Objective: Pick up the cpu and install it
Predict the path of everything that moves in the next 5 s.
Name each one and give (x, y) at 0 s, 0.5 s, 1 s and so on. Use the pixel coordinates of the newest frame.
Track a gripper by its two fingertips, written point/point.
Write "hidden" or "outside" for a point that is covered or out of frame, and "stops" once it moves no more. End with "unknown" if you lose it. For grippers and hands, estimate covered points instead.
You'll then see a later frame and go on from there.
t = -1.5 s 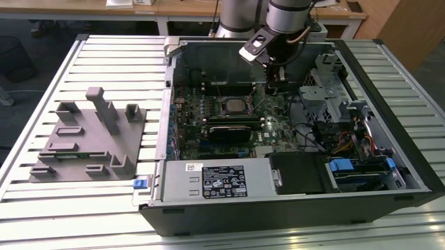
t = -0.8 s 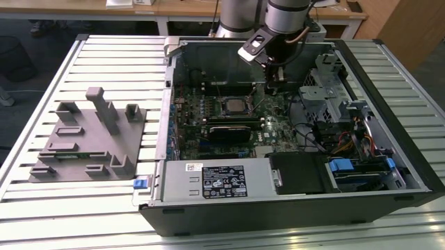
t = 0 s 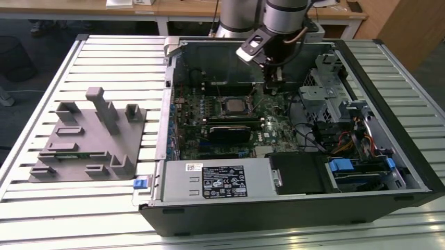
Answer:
metal CPU socket retention bracket: (257, 100) (257, 100) (256, 99) (256, 99) (255, 99) (254, 99) (253, 98) (252, 98) (251, 98) (249, 98) (245, 98)
gripper: (266, 96)/(266, 96) (265, 96)/(265, 96) (264, 96)/(264, 96) (264, 96)/(264, 96) (263, 96)/(263, 96) (262, 96)/(262, 96) (261, 97)/(261, 96) (260, 97)/(260, 97) (259, 98)/(259, 98) (256, 98)/(256, 98) (254, 99)/(254, 99)

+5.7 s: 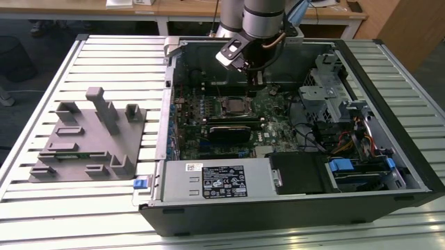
gripper: (251, 99)/(251, 99) (247, 100)/(247, 100) (245, 100)/(245, 100) (244, 101)/(244, 101) (242, 102)/(242, 102) (240, 103)/(240, 102) (239, 103)/(239, 103) stops

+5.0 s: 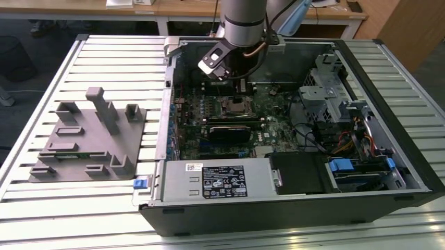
gripper: (237, 105)/(237, 105) (234, 106)/(234, 106) (232, 106)/(231, 106) (231, 107)/(231, 107) (231, 107)/(231, 107) (229, 107)/(229, 107) stops

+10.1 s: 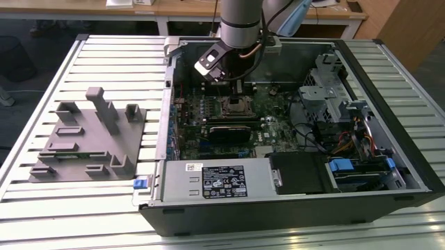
gripper: (234, 106)/(234, 106) (234, 106)/(234, 105) (234, 105)/(234, 105) (234, 104)/(234, 104) (234, 104)/(234, 103) (234, 103)/(234, 103) (234, 101)/(234, 101) (235, 100)/(235, 100) (235, 99)/(235, 99) (235, 97)/(235, 97) (235, 95)/(235, 95)

